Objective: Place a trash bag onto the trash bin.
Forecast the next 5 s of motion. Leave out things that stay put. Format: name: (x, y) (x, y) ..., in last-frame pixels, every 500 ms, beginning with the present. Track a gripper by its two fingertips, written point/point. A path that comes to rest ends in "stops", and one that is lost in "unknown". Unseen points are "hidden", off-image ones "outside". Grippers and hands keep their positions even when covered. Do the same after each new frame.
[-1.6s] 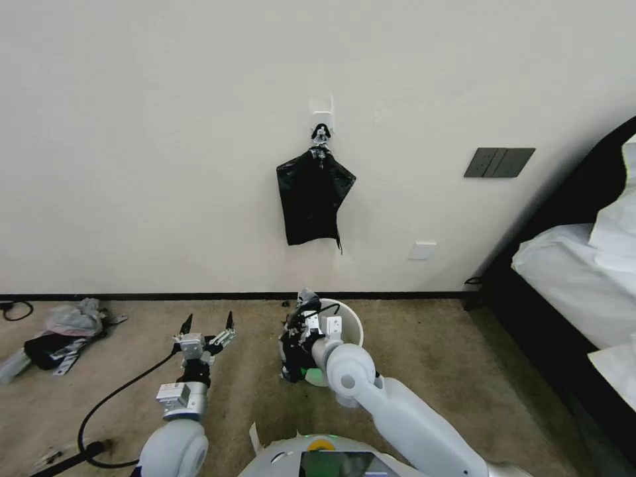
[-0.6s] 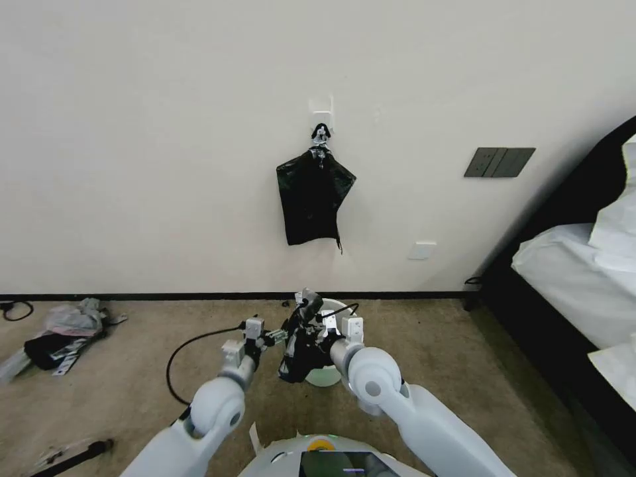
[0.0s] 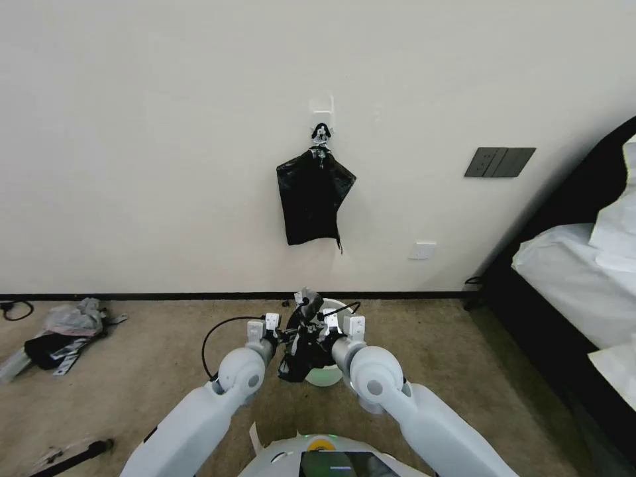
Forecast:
black trash bag: (304, 340) (304, 340) (304, 340) (303, 338) (301, 335) (303, 329) (305, 323) (306, 322) (308, 325) (314, 332) (317, 339)
white round trash bin: (329, 342) (329, 342) (328, 342) (325, 341) (320, 335) (316, 330) (311, 326) (310, 324) (312, 328) (316, 335) (320, 344)
robot's left gripper: (272, 324)/(300, 326) (278, 325)/(304, 325) (287, 327)/(300, 327) (292, 328)/(293, 328) (288, 322)/(289, 322) (274, 316)/(275, 316) (274, 315)/(274, 315) (275, 313)/(275, 313) (277, 314)/(277, 314) (279, 317)/(280, 317) (283, 324)/(283, 324)
robot's right gripper: (305, 323)/(305, 323) (306, 326)/(306, 326) (307, 326)/(306, 326) (307, 328)/(307, 328) (315, 320)/(315, 320) (342, 311)/(342, 311) (351, 317)/(347, 318) (363, 298)/(341, 314) (354, 287)/(328, 317) (355, 289)/(335, 315) (341, 292)/(332, 309)

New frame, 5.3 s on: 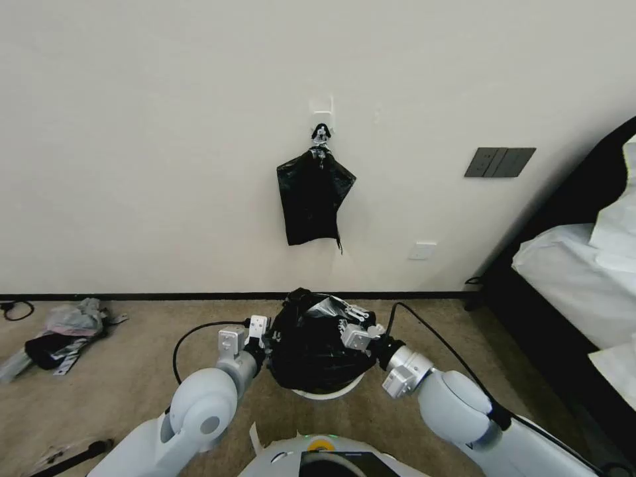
black trash bag: (319, 341) (317, 341) (317, 340) (325, 336) (326, 334) (324, 332) (315, 321) (305, 312) (310, 322) (313, 329) (315, 336)
white round trash bin: (321, 347) (323, 355) (325, 361) (327, 360) (327, 352) (325, 345) (316, 331) (308, 321) (313, 332) (316, 339) (318, 345)
robot's left gripper: (283, 325)/(283, 325) (282, 326)/(283, 326) (286, 327)/(286, 327) (291, 319)/(291, 319) (291, 312)/(292, 312) (291, 307)/(291, 308) (282, 307)/(282, 307) (270, 294)/(270, 294) (280, 305)/(280, 305) (286, 312)/(286, 312) (287, 315)/(287, 315)
robot's right gripper: (331, 299)/(328, 305) (332, 294)/(332, 295) (349, 281)/(349, 282) (359, 288)/(358, 289) (362, 294)/(361, 296) (365, 308)/(365, 308) (373, 284)/(365, 294) (388, 274)/(363, 297) (348, 304)/(327, 336) (347, 324)/(333, 350) (343, 340)/(339, 348)

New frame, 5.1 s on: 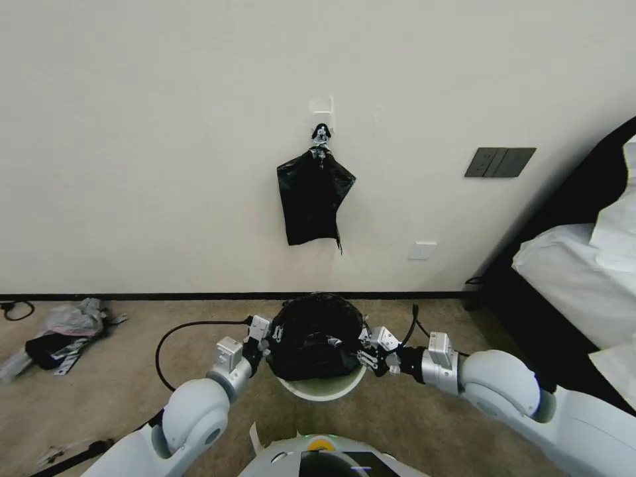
black trash bag: (316, 337) (311, 327) (306, 318) (302, 310) (300, 309) (303, 312) (307, 316) (305, 307) (305, 307) (309, 315) (313, 323)
white round trash bin: (319, 347) (314, 334) (310, 322) (306, 312) (303, 310) (304, 312) (308, 315) (305, 307) (305, 306) (309, 314) (313, 321)
robot's left gripper: (286, 314)/(287, 314) (281, 309)/(281, 309) (273, 300)/(273, 300) (269, 297)/(270, 297) (267, 294)/(267, 294) (268, 293)/(268, 293) (275, 297)/(275, 297) (270, 295)/(270, 295) (265, 292)/(265, 292) (276, 295)/(276, 295) (279, 299)/(279, 300)
robot's right gripper: (342, 342)/(340, 346) (341, 337)/(341, 337) (340, 329)/(340, 330) (338, 335)/(338, 335) (334, 340)/(334, 340) (340, 353)/(340, 353) (325, 356)/(325, 356) (333, 341)/(327, 351) (347, 323)/(328, 355) (339, 318)/(314, 339) (332, 336)/(310, 358)

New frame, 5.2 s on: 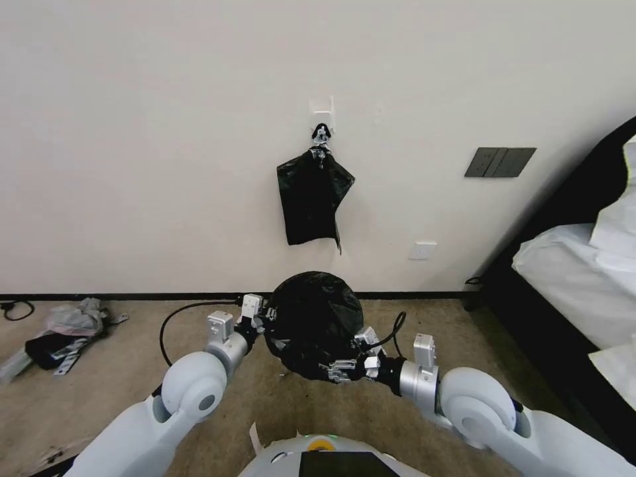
black trash bag: (314, 326) (314, 323) (315, 319) (312, 315) (310, 313) (310, 313) (312, 310) (308, 308) (303, 311) (298, 314) (306, 317)
white round trash bin: (314, 324) (314, 321) (315, 317) (312, 312) (310, 310) (310, 312) (312, 309) (308, 307) (303, 311) (298, 315) (306, 318)
robot's left gripper: (279, 299)/(280, 299) (281, 299)/(281, 299) (280, 301)/(280, 301) (277, 301)/(277, 301) (274, 300)/(275, 300) (275, 301)/(275, 301) (276, 303)/(277, 303) (274, 300)/(274, 300) (269, 297)/(269, 297) (264, 305)/(264, 304) (273, 305)/(274, 305)
robot's right gripper: (330, 339)/(311, 357) (320, 353)/(313, 360) (313, 353)/(313, 353) (302, 364)/(301, 365) (307, 360)/(307, 360) (314, 358)/(314, 358) (315, 354)/(315, 354) (322, 353)/(311, 366) (325, 351)/(304, 383) (332, 332)/(311, 353) (329, 310)/(321, 314)

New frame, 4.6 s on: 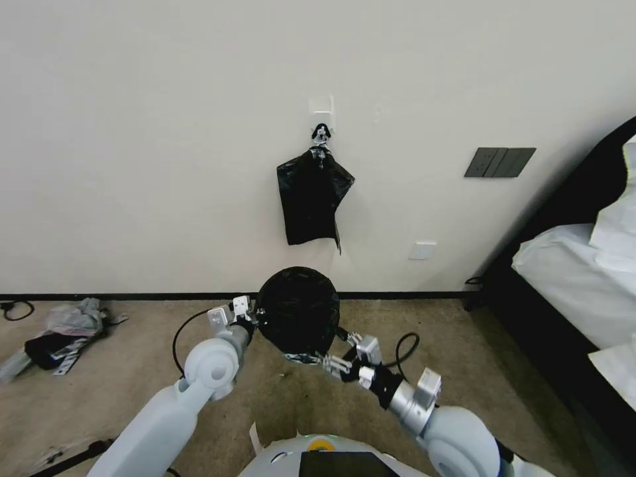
black trash bag: (297, 315) (308, 318) (306, 315) (308, 315) stops
white round trash bin: (297, 316) (308, 319) (306, 316) (308, 316) stops
robot's left gripper: (265, 305)/(265, 305) (275, 306)/(276, 306) stops
robot's right gripper: (329, 327)/(310, 344) (320, 310)/(316, 311) (304, 314)/(304, 314) (307, 312)/(306, 312) (301, 310)/(301, 310) (301, 309)/(301, 309) (302, 308)/(302, 308) (302, 308)/(302, 308) (302, 307)/(302, 307) (302, 309)/(302, 309) (301, 306)/(295, 308)

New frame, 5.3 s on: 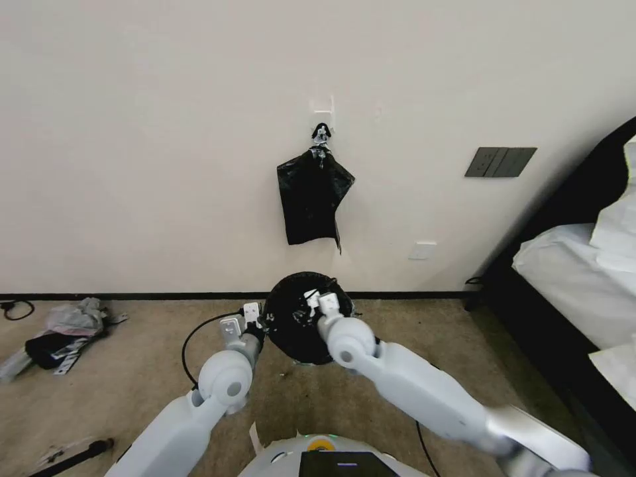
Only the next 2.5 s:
black trash bag: (308, 318) (306, 330) (309, 338) stops
white round trash bin: (308, 319) (306, 332) (309, 340) stops
robot's left gripper: (273, 309)/(273, 308) (275, 323)/(275, 323) (278, 332)/(279, 331) (270, 331)/(285, 327) (241, 302)/(273, 302) (214, 310)/(253, 313)
robot's right gripper: (309, 304)/(294, 309) (336, 298)/(306, 308) (346, 305)/(315, 312) (353, 305)/(322, 311) (391, 293)/(356, 297) (419, 311)/(379, 312)

